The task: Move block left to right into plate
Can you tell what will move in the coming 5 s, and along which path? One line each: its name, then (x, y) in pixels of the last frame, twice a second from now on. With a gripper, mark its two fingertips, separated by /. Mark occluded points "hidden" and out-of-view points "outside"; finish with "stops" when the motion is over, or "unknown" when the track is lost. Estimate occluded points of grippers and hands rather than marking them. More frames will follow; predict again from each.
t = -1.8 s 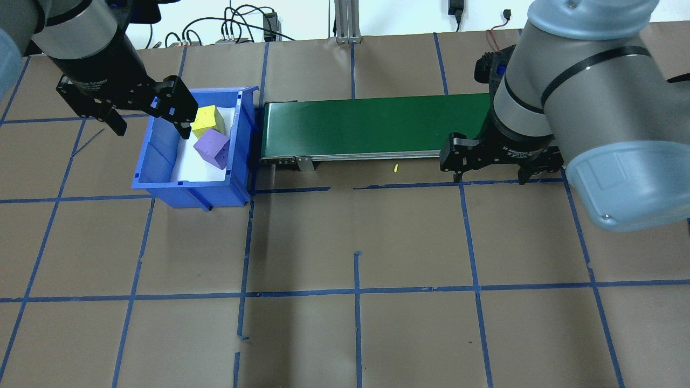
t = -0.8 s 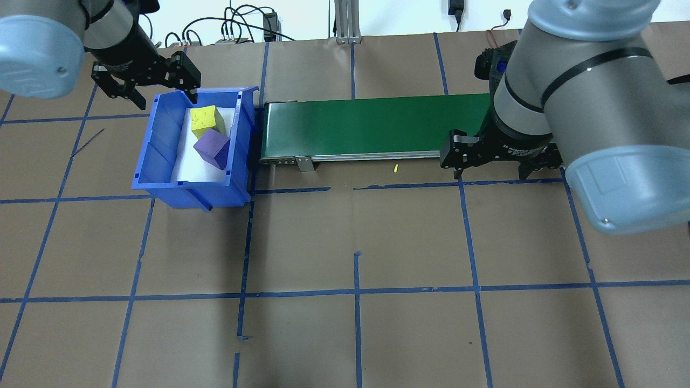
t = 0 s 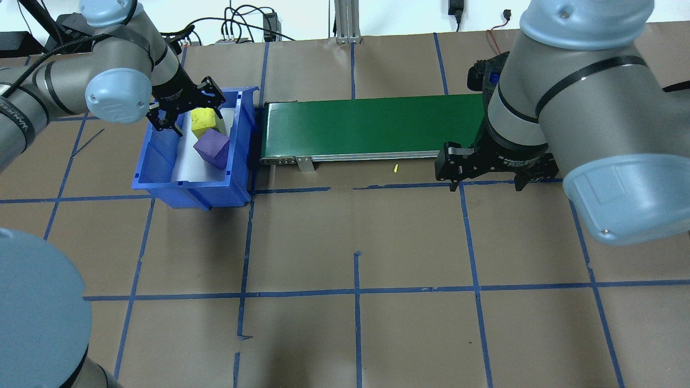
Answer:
purple block: (212, 148) (212, 148) (212, 145) (205, 131) (191, 105) (235, 109) (268, 116) (279, 124) (290, 126) (304, 125) (318, 124)
robot's left gripper: (181, 132)/(218, 116) (190, 147)/(224, 129) (206, 150)/(219, 141) (198, 135)/(211, 128) (178, 102)/(193, 95) (217, 100)/(233, 96) (261, 108)/(279, 108) (260, 116)/(294, 119) (261, 107)/(299, 110) (222, 78)/(263, 76) (189, 97)/(228, 88)
robot's right gripper: (455, 186)/(516, 186) (451, 189)/(511, 189) (462, 179)/(521, 181) (472, 171)/(530, 176) (470, 172)/(529, 177) (469, 172)/(527, 177) (468, 172)/(526, 178) (468, 172)/(526, 177) (466, 164)/(523, 170) (434, 119)/(482, 127) (403, 84)/(443, 97)

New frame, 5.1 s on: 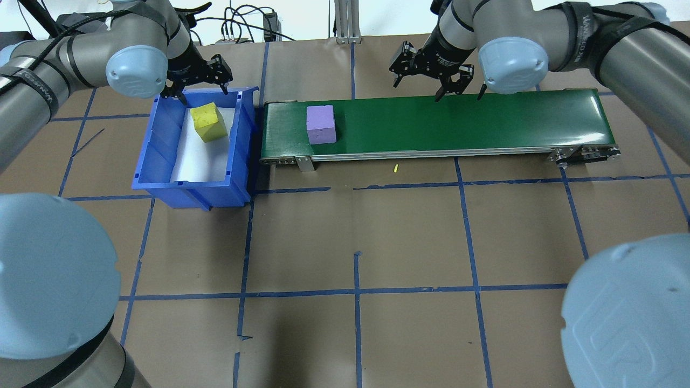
purple block: (321, 124) (336, 124) (350, 123) (365, 123) (380, 122) (394, 122) (412, 118) (440, 111) (580, 93) hidden hidden
yellow block: (209, 123) (209, 123) (204, 118) (191, 102) (220, 100) (254, 106) (277, 116) (283, 119) (289, 121) (303, 120) (316, 119)
robot's left gripper: (188, 101)/(225, 91) (194, 121)/(219, 113) (197, 120)/(211, 116) (182, 100)/(197, 96) (210, 98)/(227, 95) (247, 105)/(264, 103) (271, 116)/(287, 116) (270, 117)/(296, 117) (262, 114)/(301, 113) (235, 99)/(281, 98) (166, 102)/(222, 99)
robot's right gripper: (398, 84)/(437, 98) (386, 85)/(421, 102) (385, 89)/(420, 106) (385, 92)/(420, 109) (386, 100)/(421, 117) (385, 106)/(421, 123) (390, 116)/(416, 127) (423, 118)/(439, 119) (587, 100)/(605, 94) outside outside

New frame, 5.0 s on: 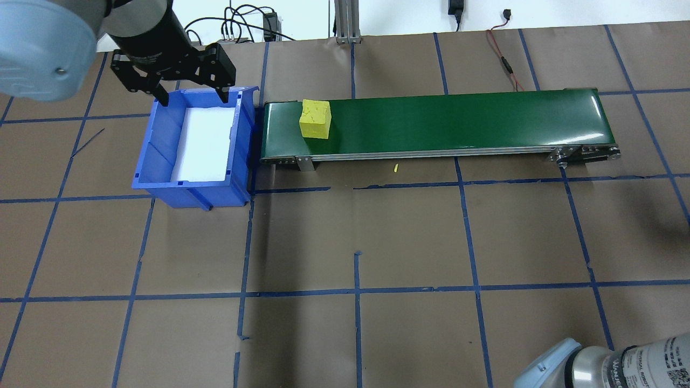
yellow block: (315, 119) (329, 119) (344, 118) (357, 117) (372, 117) (385, 116) (400, 116) (424, 114) (507, 118) (652, 165) hidden
robot's left gripper: (169, 102)/(225, 99) (145, 119)/(203, 118) (117, 125)/(177, 125) (98, 129)/(160, 127) stops
robot's right gripper: outside outside (652, 141)/outside (507, 109)/(548, 119) (424, 99)/(461, 120) (391, 102)/(425, 124) (390, 111)/(414, 127) (412, 122)/(426, 127) (496, 124)/(511, 122) (638, 170)/(655, 169) outside

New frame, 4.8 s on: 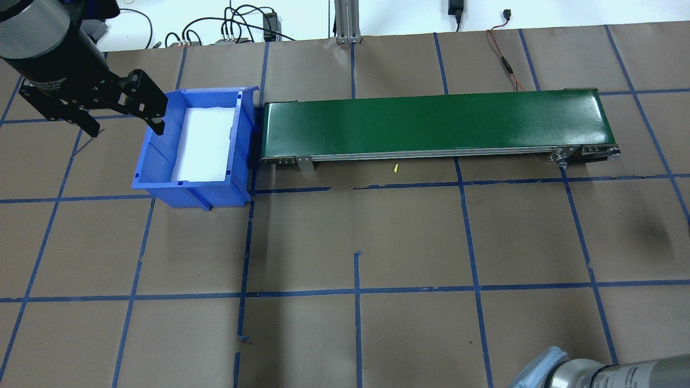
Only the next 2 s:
robot's right gripper: outside outside outside outside (668, 184)/outside

